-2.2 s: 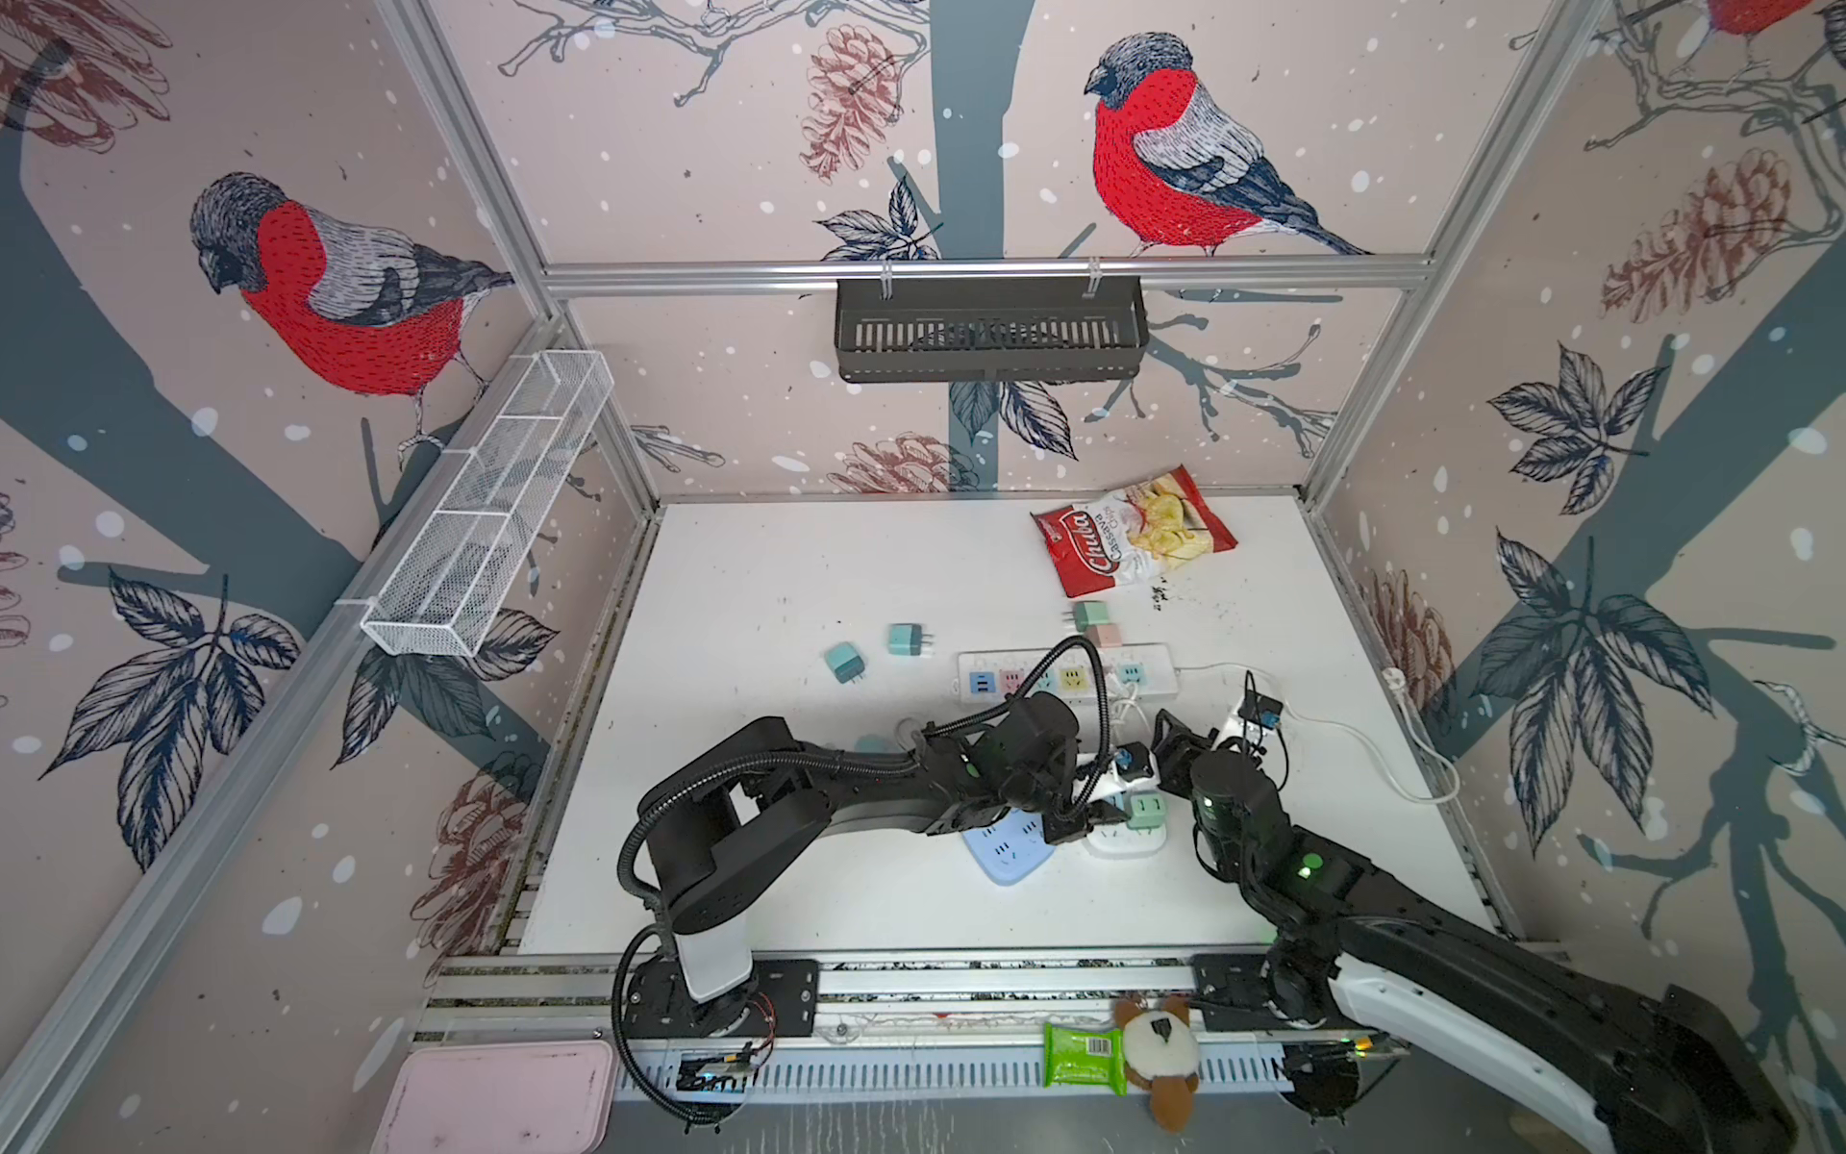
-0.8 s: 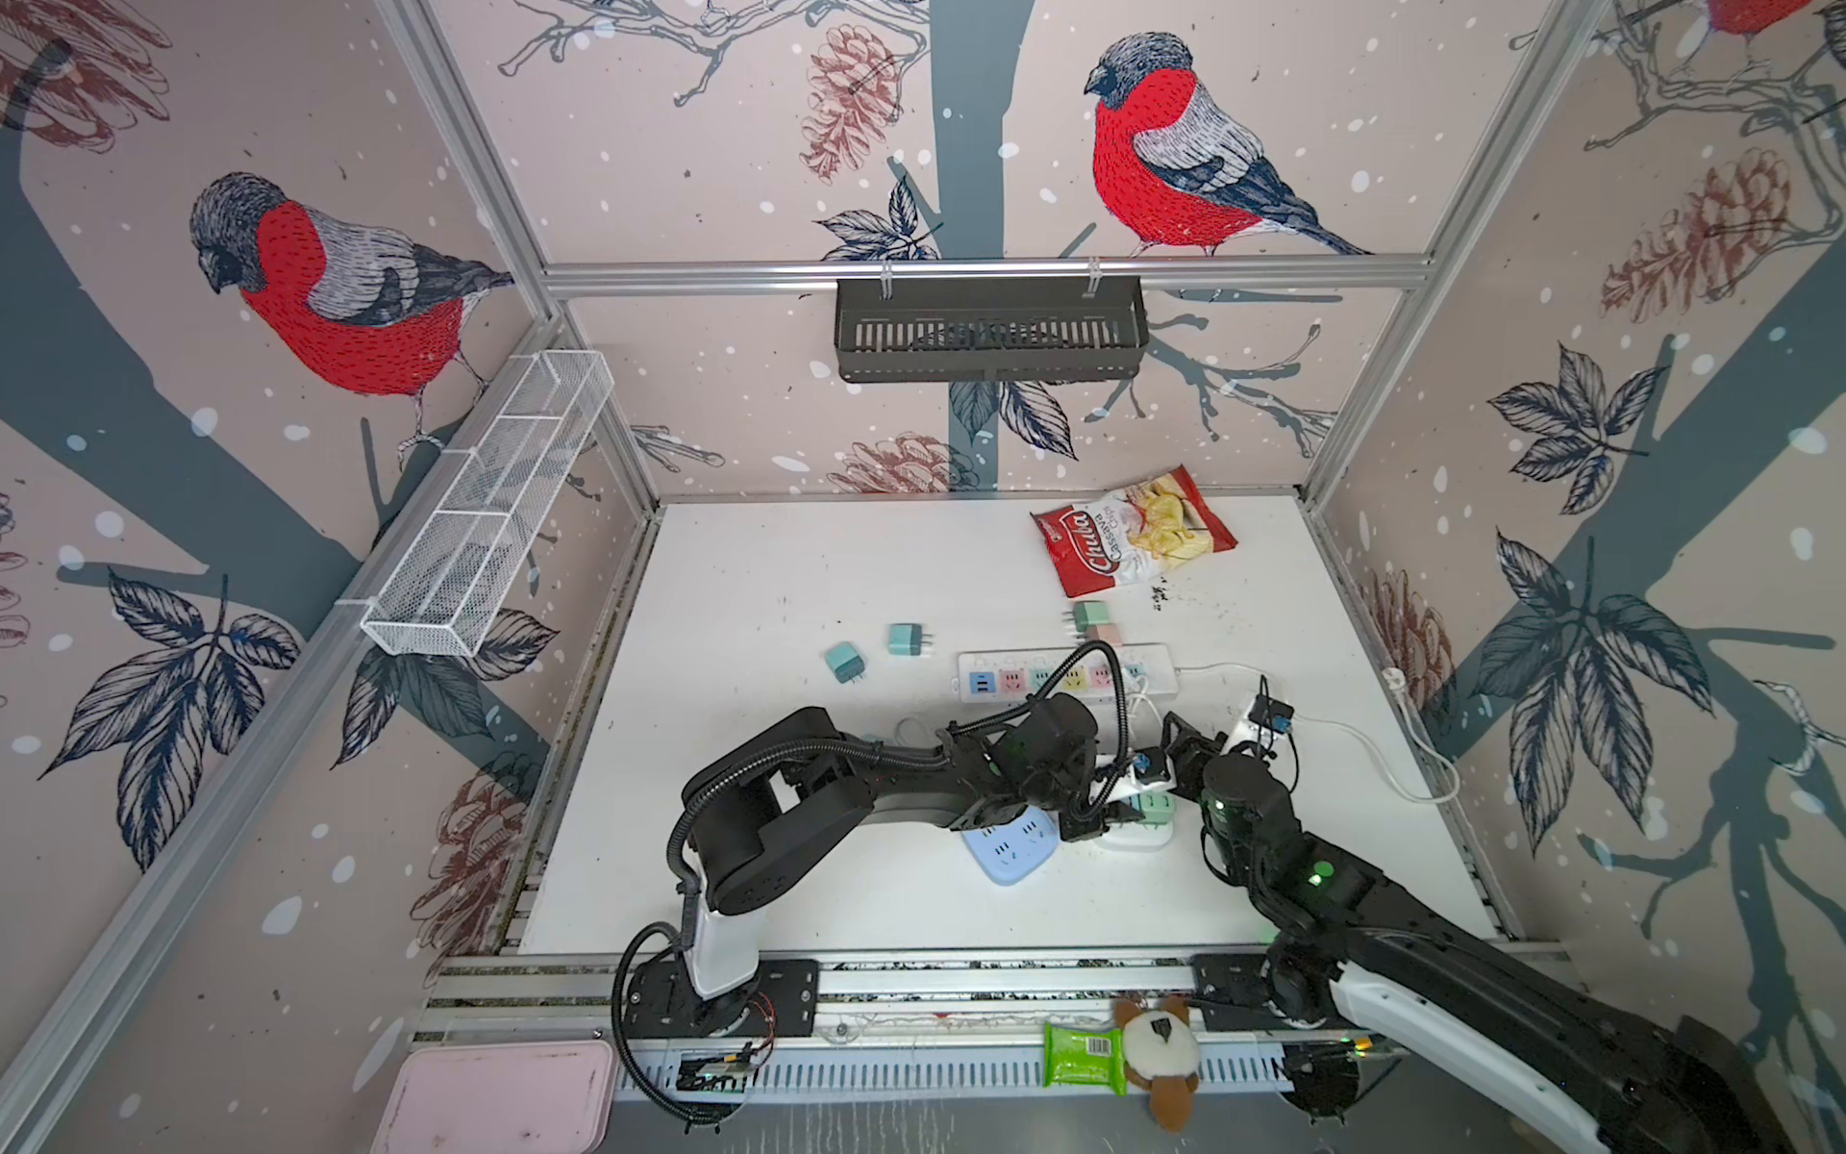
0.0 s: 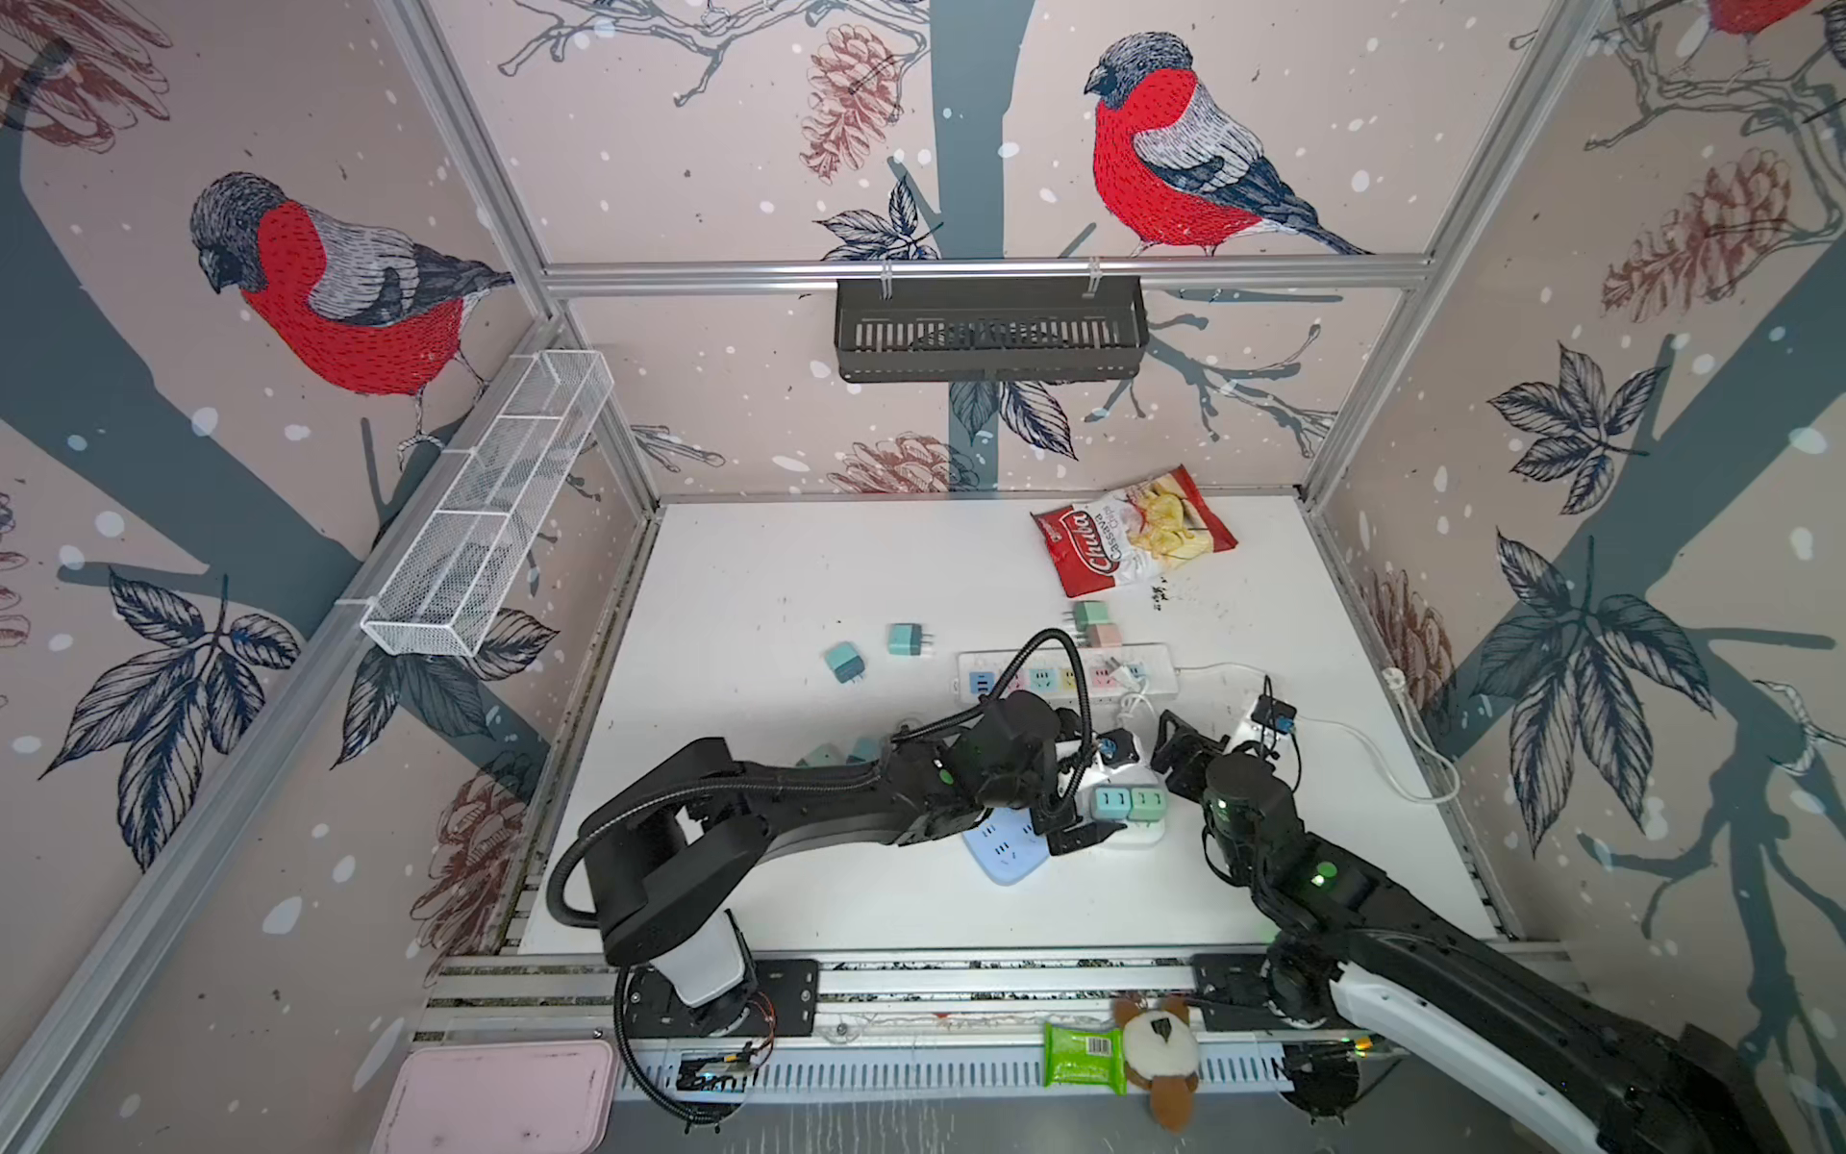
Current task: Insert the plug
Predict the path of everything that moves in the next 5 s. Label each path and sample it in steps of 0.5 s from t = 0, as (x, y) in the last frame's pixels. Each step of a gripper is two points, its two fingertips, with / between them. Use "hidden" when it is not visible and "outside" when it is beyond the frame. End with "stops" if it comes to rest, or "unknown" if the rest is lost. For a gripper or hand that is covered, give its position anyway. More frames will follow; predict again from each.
blue square power socket: (1007, 842) (1005, 841) (1004, 840) (1007, 840) (1004, 840) (985, 850) (970, 860) stops
robot's left gripper: (1103, 743)/(1124, 827) (905, 659)/(979, 693) (802, 657)/(875, 634) (784, 672)/(849, 630) (766, 680)/(827, 635) (759, 683)/(821, 637) (734, 698)/(784, 645) (744, 699)/(789, 646) (734, 719)/(773, 663) (726, 736)/(757, 677) (726, 737)/(755, 677)
robot's right gripper: (1165, 715)/(1220, 738) (1111, 722)/(1166, 728) (1005, 728)/(1030, 724) (1038, 762)/(1047, 761) (1041, 796)/(1049, 795) (1002, 807)/(1012, 804) (974, 791)/(1000, 784) (903, 758)/(982, 752) (871, 738)/(924, 737) (852, 738)/(899, 737) (840, 749)/(883, 746)

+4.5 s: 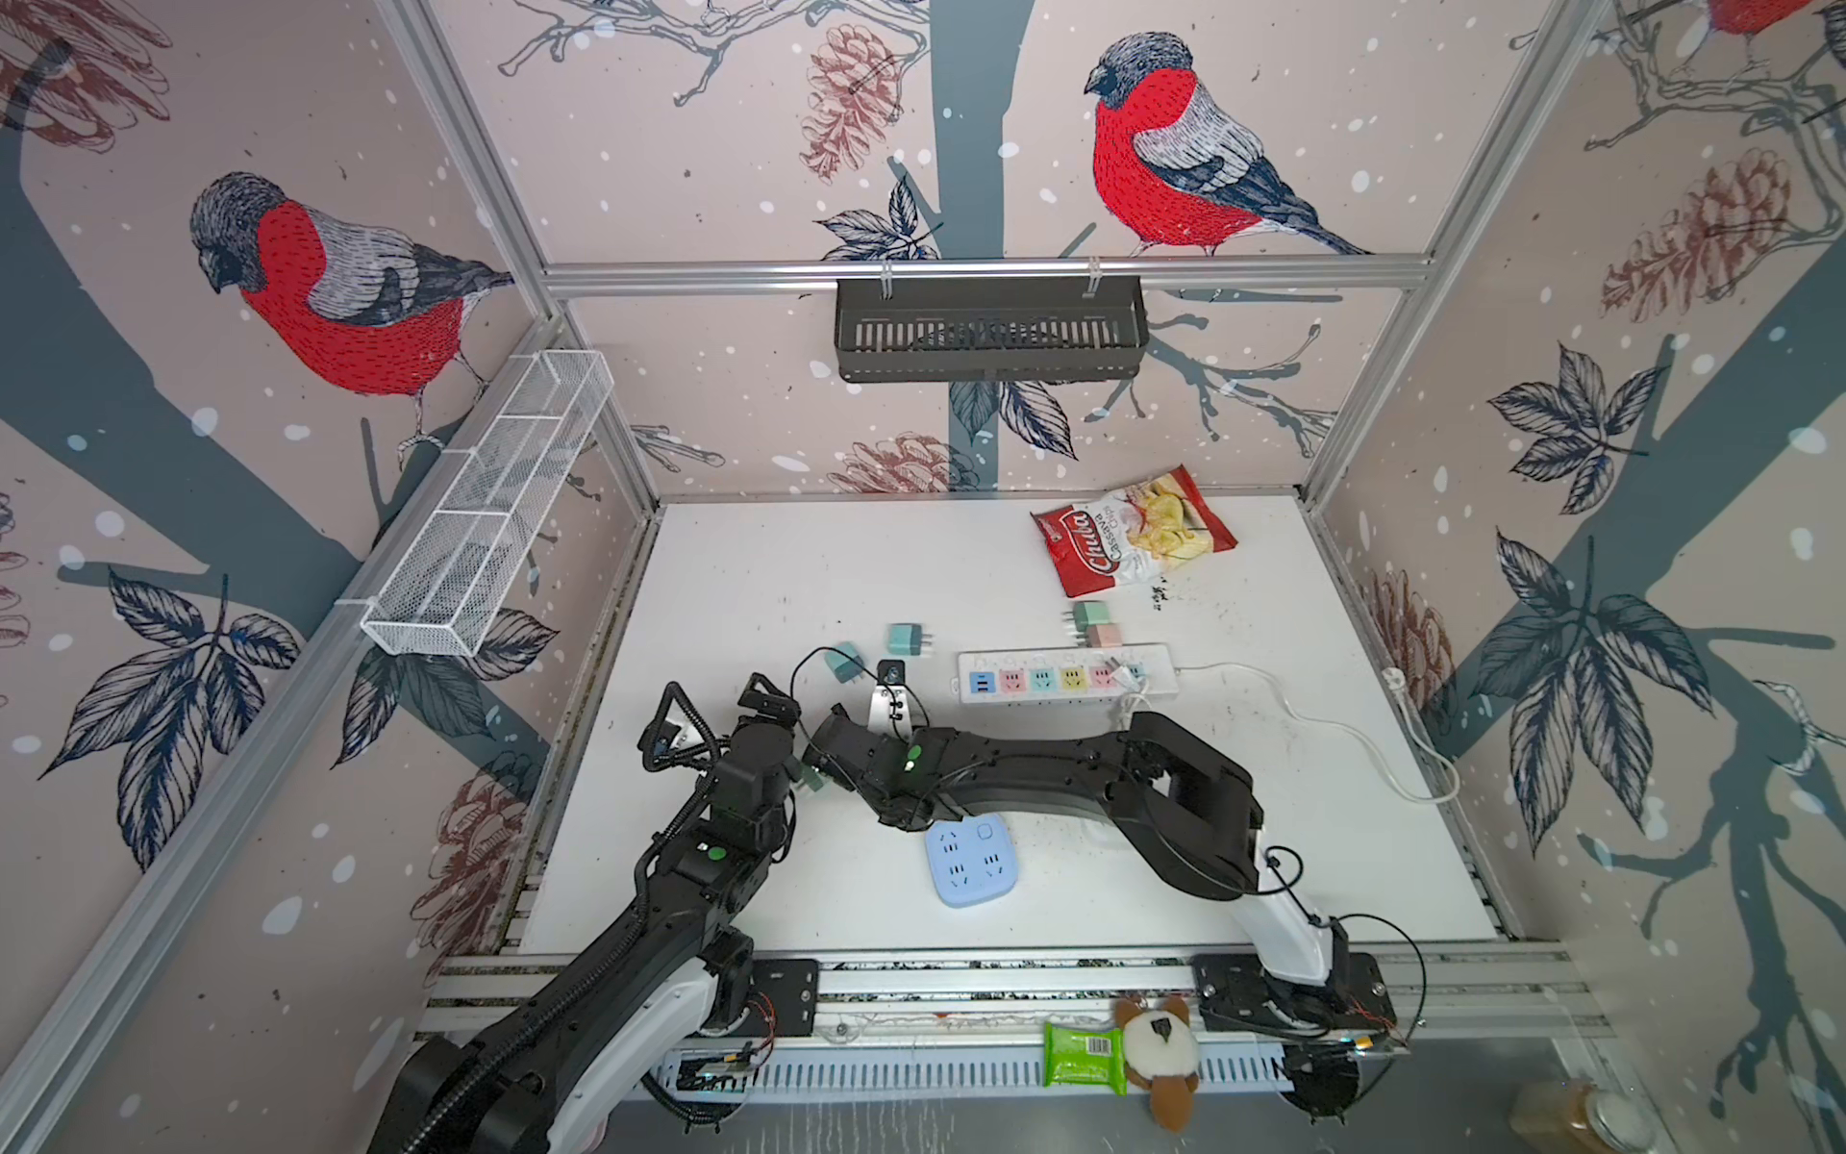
teal plug adapter: hidden hidden hidden hidden hidden hidden (1113, 765) (1105, 756) (1092, 781) (1081, 800) (1084, 803)
robot's left gripper: (726, 736)/(757, 677) (726, 737)/(755, 677) (725, 736)/(755, 676) (725, 734)/(755, 675) (737, 711)/(772, 659) (803, 666)/(848, 634) (921, 656)/(975, 665) (1020, 680)/(1078, 722) (1026, 708)/(1078, 752) (1045, 752)/(1089, 799) (1049, 759)/(1092, 805)
robot's right gripper: (852, 738)/(899, 737) (840, 749)/(883, 746) (851, 753)/(890, 750) (859, 759)/(890, 756) (899, 753)/(934, 750) (1030, 747)/(1064, 750) (1086, 750)/(1117, 751) (1076, 743)/(1106, 736) (1055, 776)/(1082, 755) (1047, 800)/(1072, 774) (1037, 807)/(1062, 777)

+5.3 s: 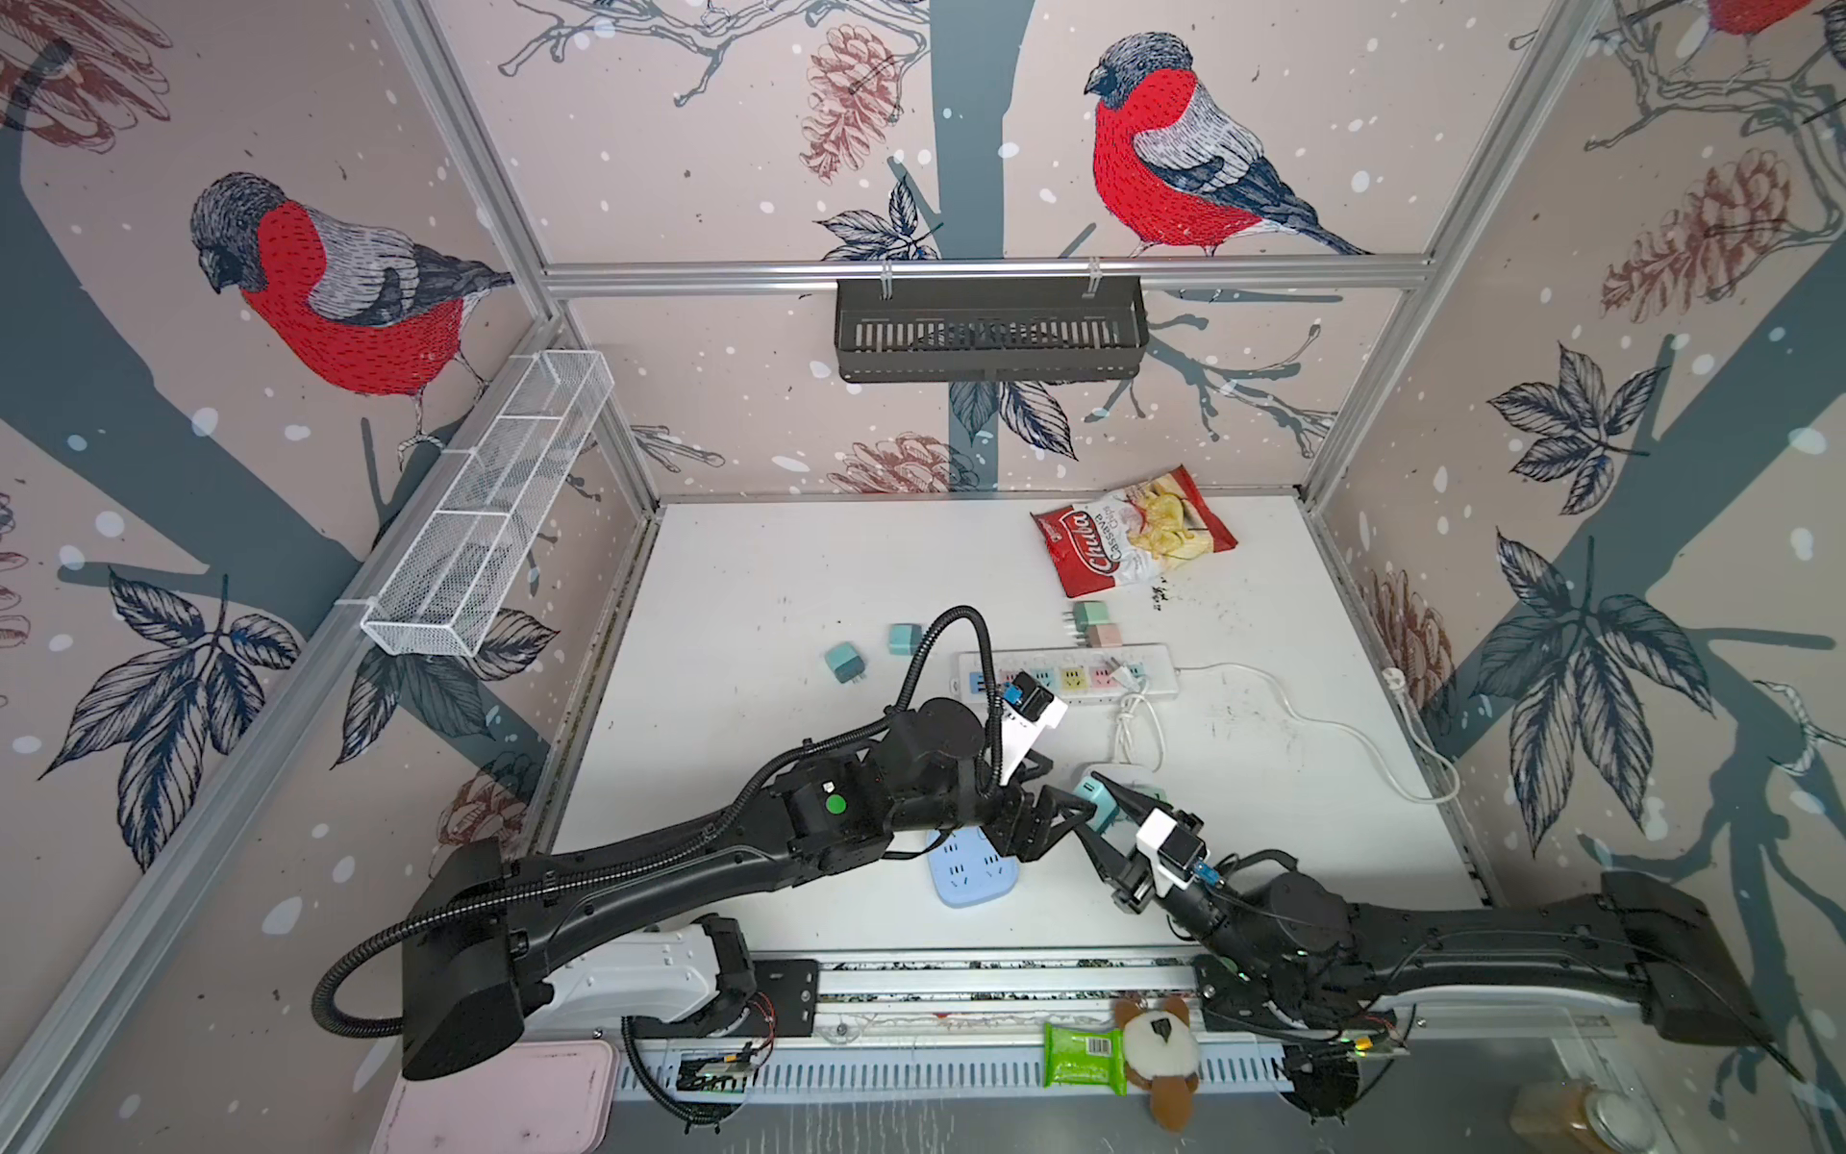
robot's left gripper: (1053, 768)/(1093, 812) (1083, 786)/(1114, 827) (1085, 797)/(1109, 829) (1088, 798)/(1105, 816) (1072, 776)/(1089, 794) (988, 785)/(1002, 808) (990, 814)/(1001, 838) (988, 822)/(998, 846) (990, 826)/(999, 850) stops
robot's right gripper: (1064, 808)/(1090, 776) (1070, 819)/(1093, 785) (1062, 816)/(1086, 783) (1057, 815)/(1081, 783) (1045, 802)/(1109, 741) (1079, 773)/(1149, 731) (1121, 748)/(1190, 722) (1102, 756)/(1172, 728) stops

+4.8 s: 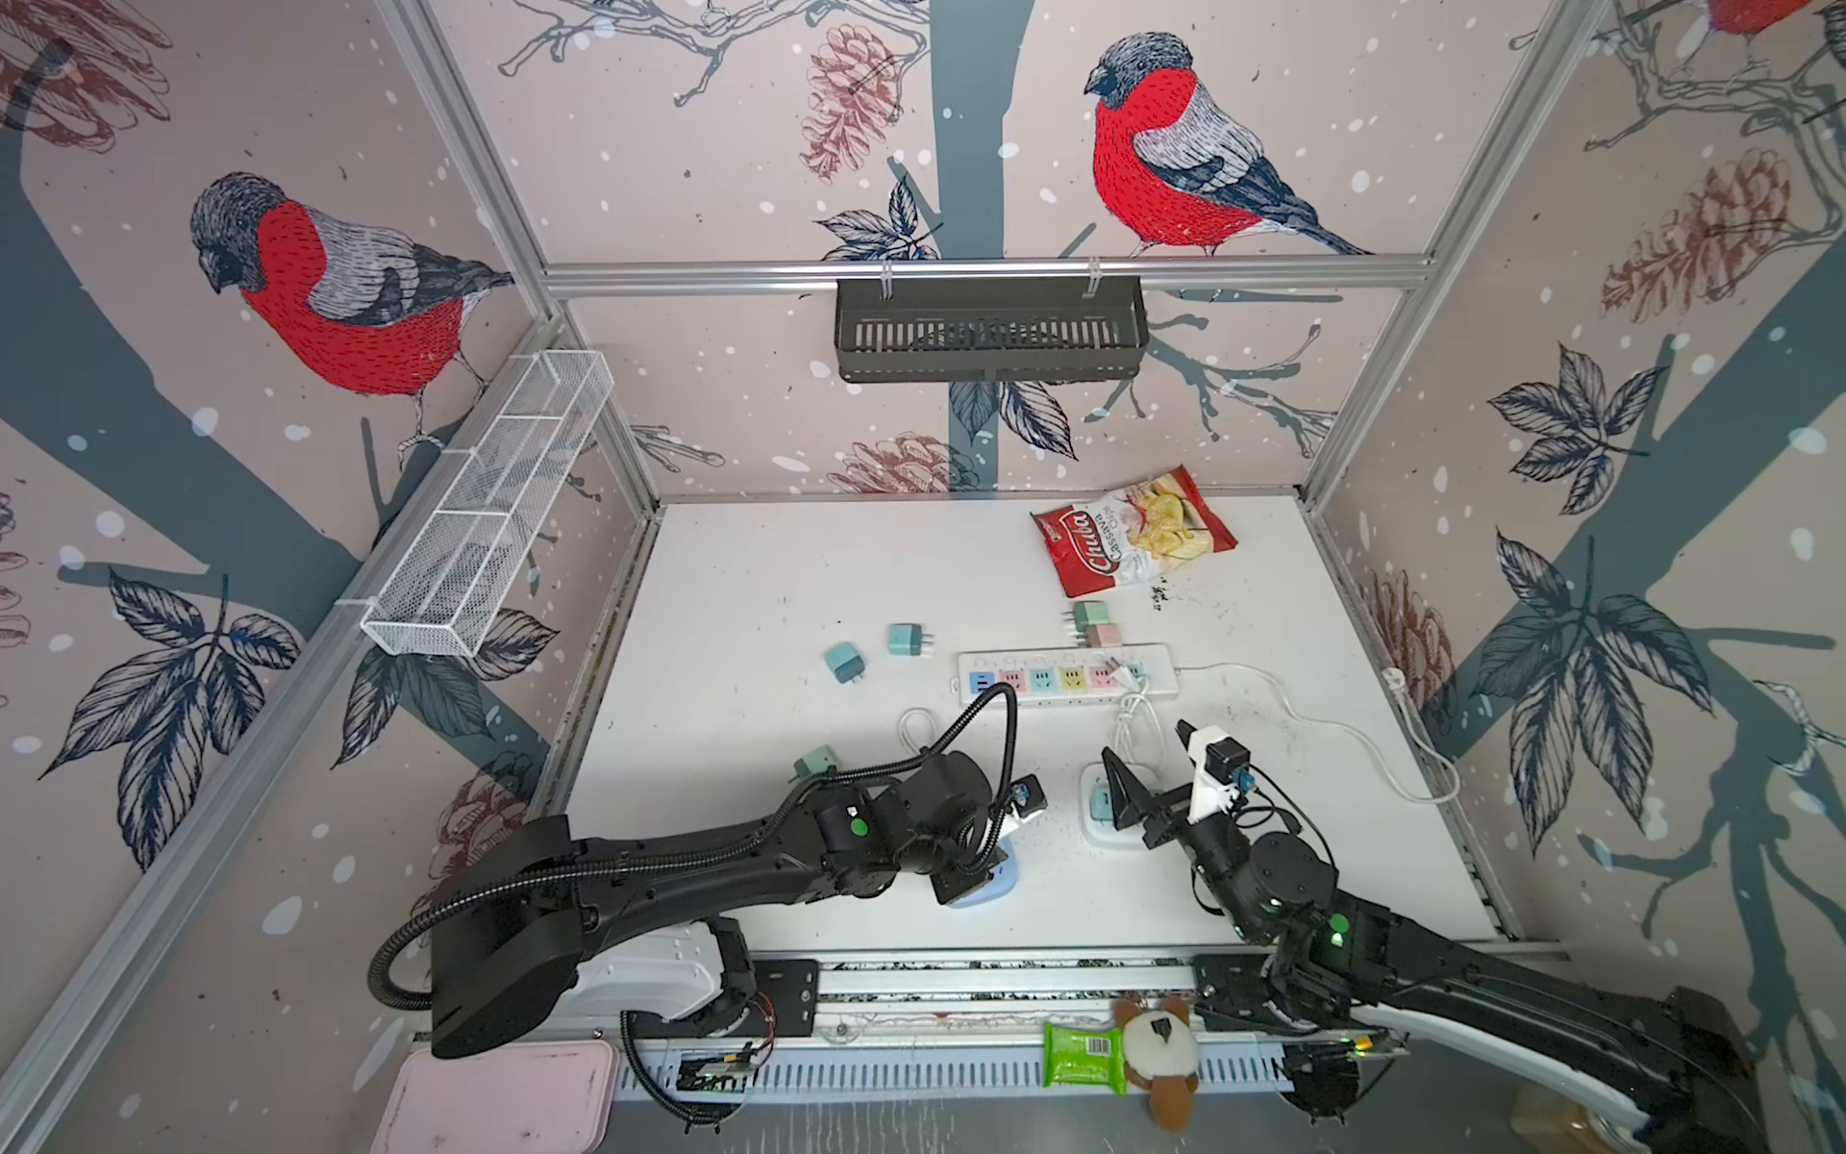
blue square power socket: (972, 860) (974, 859) (978, 857) (978, 857) (980, 857) (1008, 853) stops
robot's left gripper: (994, 834)/(1003, 858) (997, 836)/(1007, 860) (1004, 835)/(1013, 859) (1005, 834)/(1014, 857) (1003, 826)/(1014, 848) (1045, 831)/(1055, 854) (1009, 798)/(1047, 877) (861, 654)/(934, 676) (721, 676)/(785, 625) (677, 709)/(725, 647) (735, 790)/(753, 727)
robot's right gripper: (1106, 751)/(1175, 725) (1105, 751)/(1175, 725) (1106, 750)/(1176, 725) (1109, 748)/(1179, 726) (1113, 744)/(1182, 724) (1115, 742)/(1185, 724) (1121, 738)/(1190, 724) (1152, 704)/(1216, 722) (1108, 694)/(1177, 707) (968, 704)/(1029, 705) (907, 714)/(967, 713)

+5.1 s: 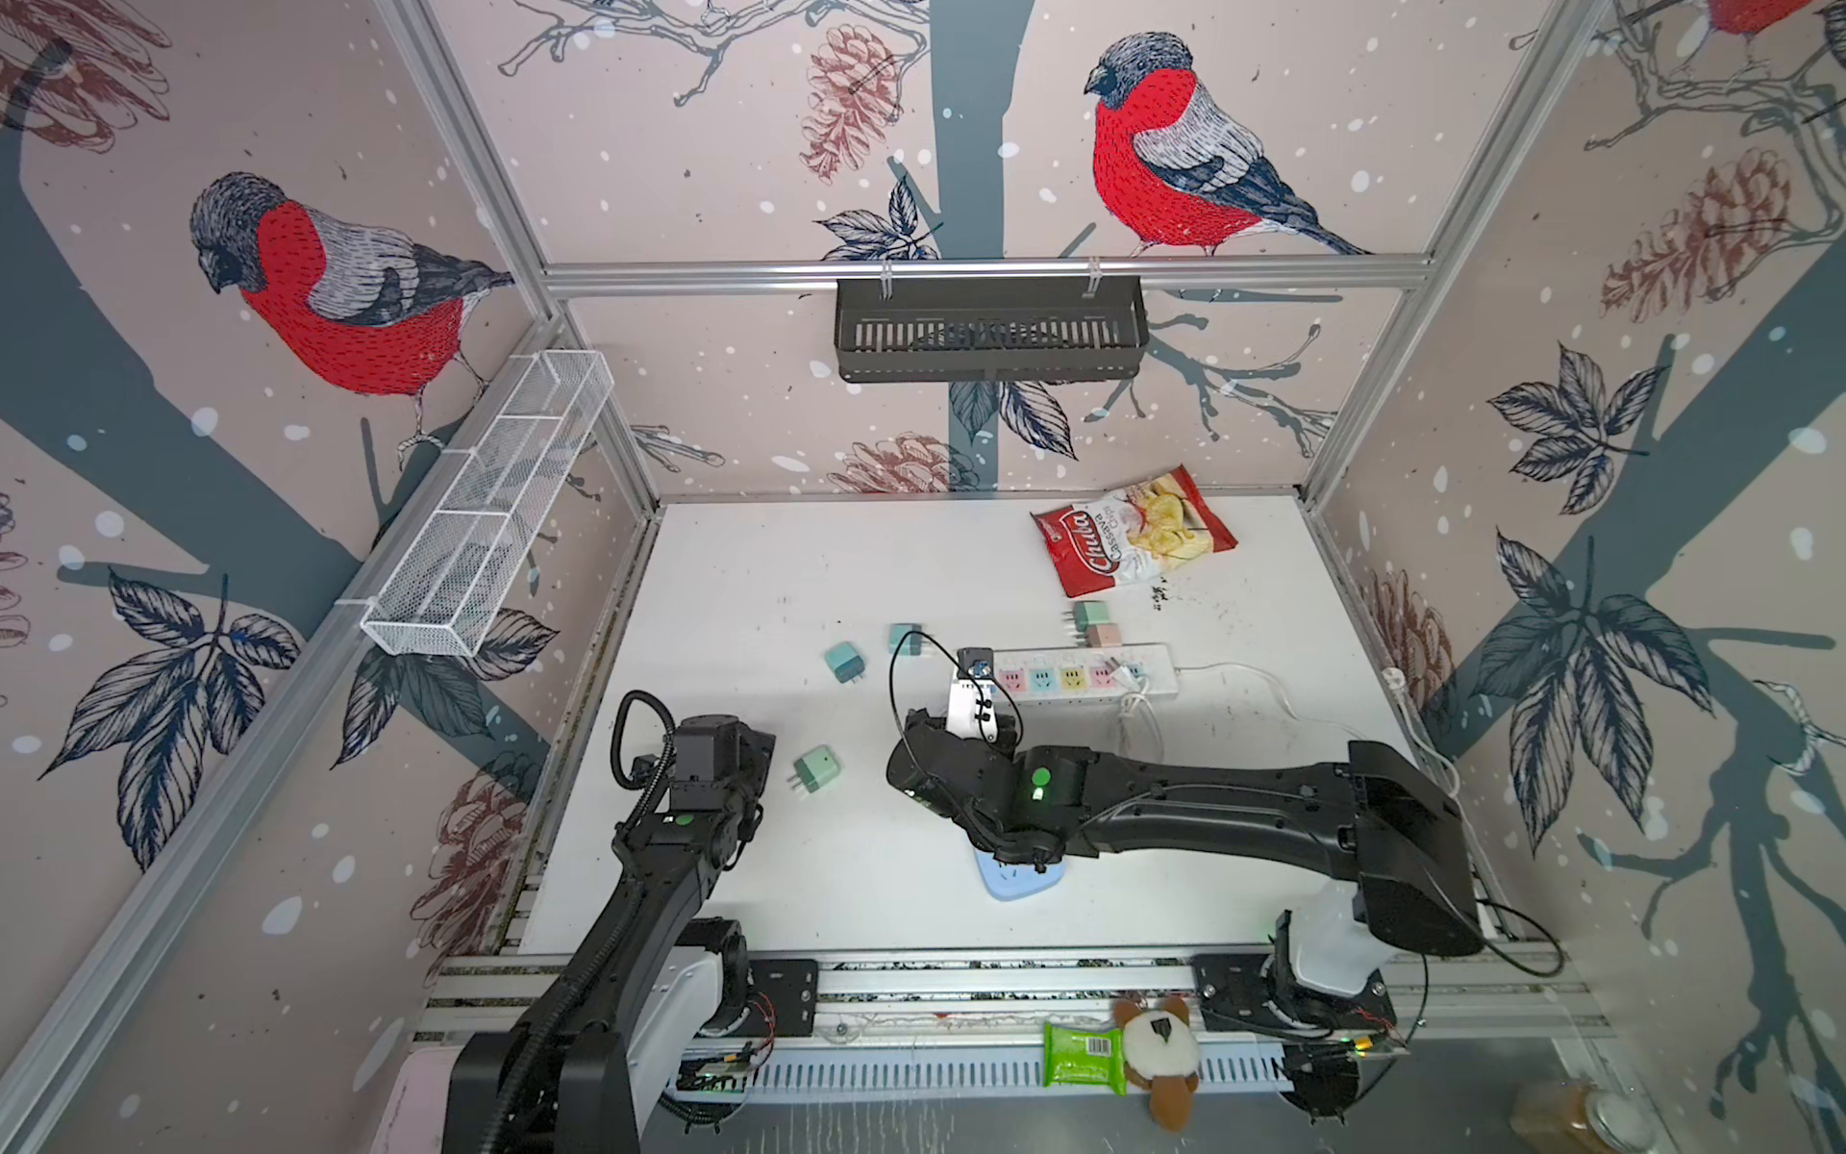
light green plug adapter: (816, 767) (821, 766) (833, 759) (844, 751) (848, 744) (848, 744) hidden hidden hidden hidden hidden
robot's left gripper: (744, 801)/(759, 737) (773, 779)/(784, 719) (814, 780)/(831, 722) (831, 762)/(854, 705) (756, 700)/(792, 647) (690, 709)/(730, 653) stops
robot's right gripper: (910, 715)/(970, 714) (927, 711)/(990, 713) (938, 707)/(1001, 711) (944, 707)/(1007, 711) (918, 713)/(985, 710) (857, 723)/(926, 711) (817, 731)/(876, 716) (815, 748)/(865, 731) (822, 748)/(856, 736) (835, 755)/(864, 743) (884, 743)/(916, 731)

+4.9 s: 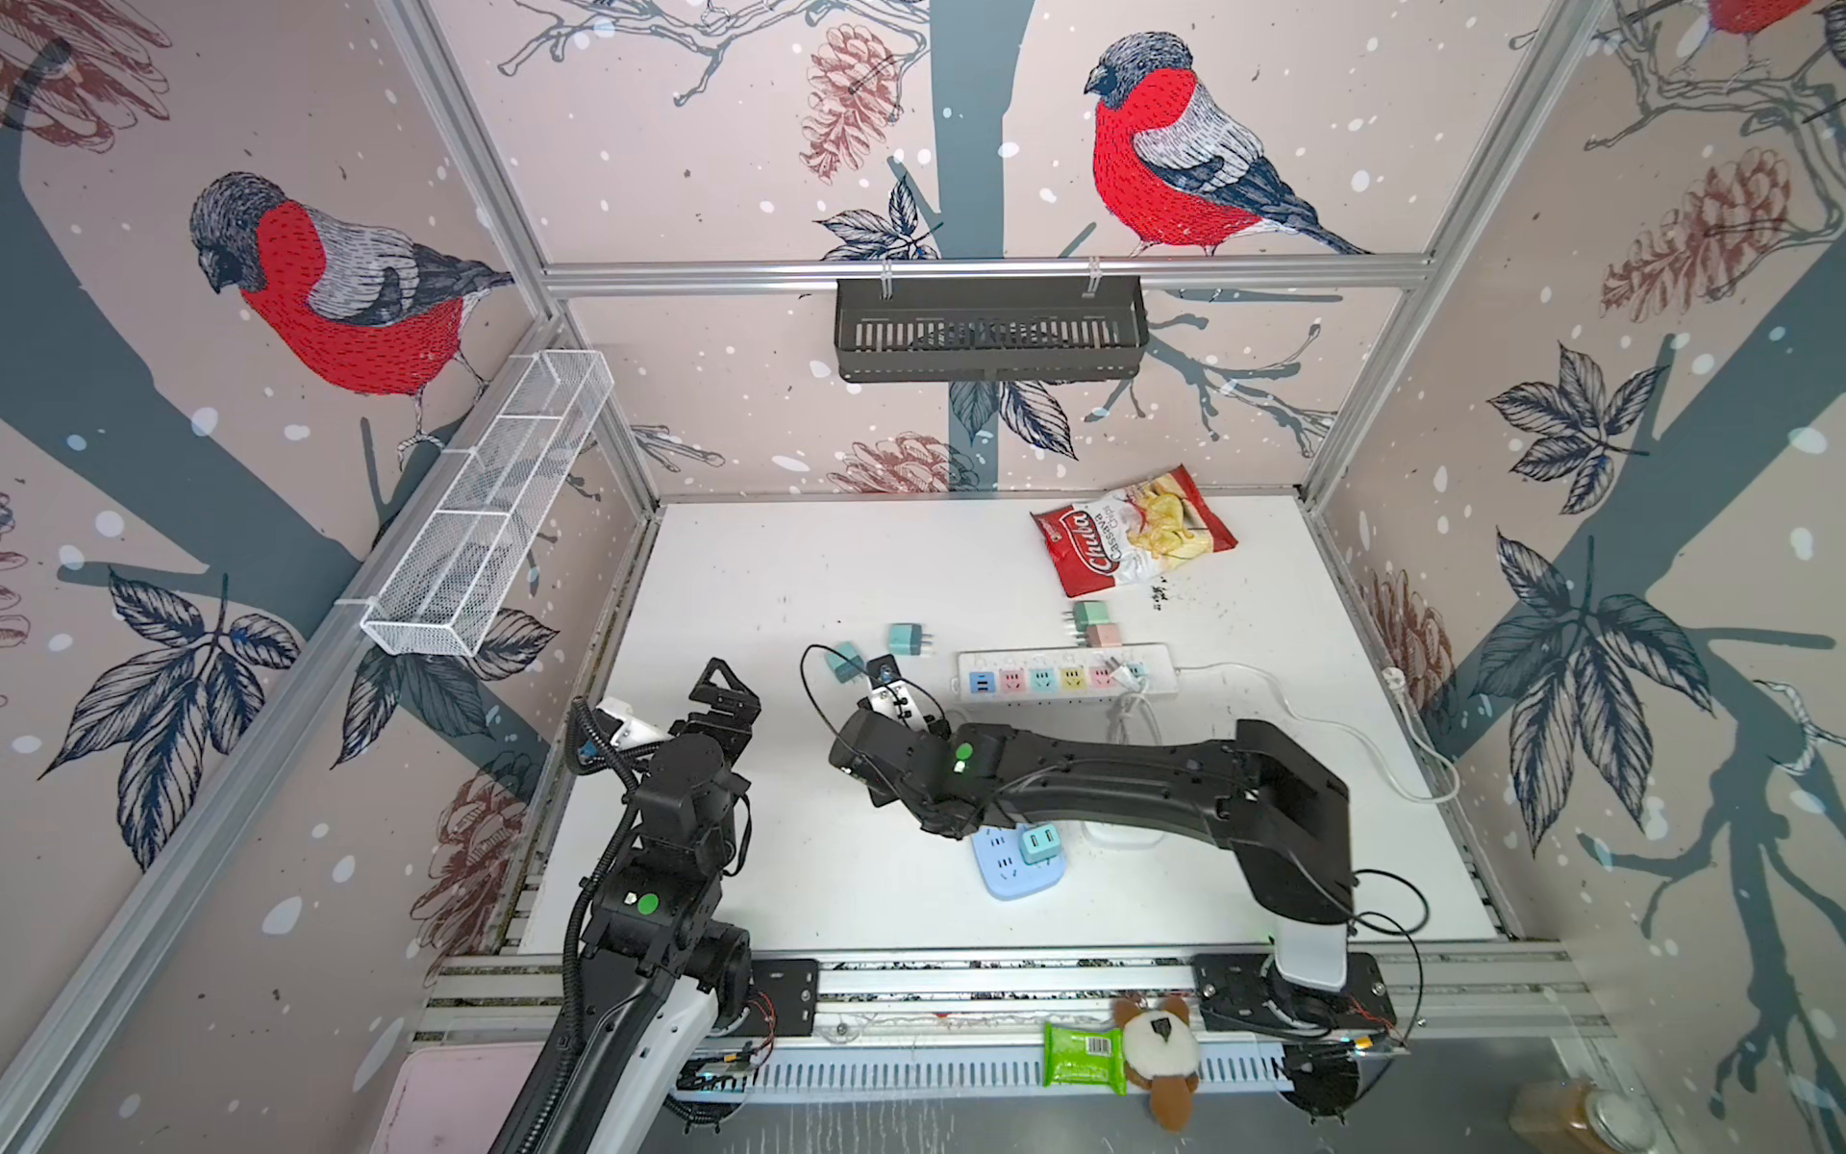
light green plug adapter: hidden hidden hidden (1102, 739) (1102, 744) (1064, 766) (1080, 773) (1079, 779) (1070, 775) (1060, 772) hidden
robot's left gripper: (682, 721)/(717, 662) (723, 683)/(768, 642) (806, 642)/(860, 627) (904, 647)/(967, 660) (938, 664)/(998, 684) (995, 698)/(1032, 729) (1044, 719)/(1079, 753) (1057, 749)/(1091, 778) (1081, 767)/(1097, 779) (1075, 758)/(1092, 772) (991, 715)/(1010, 727)
robot's right gripper: (873, 746)/(904, 734) (976, 726)/(1010, 719) (1047, 721)/(1080, 716) (1059, 717)/(1094, 712) (1077, 738)/(1108, 727) (1035, 767)/(1063, 746) (1055, 772)/(1083, 751) (1054, 778)/(1081, 755) (1056, 785)/(1083, 761) (1047, 786)/(1087, 752) (1034, 796)/(1090, 746)

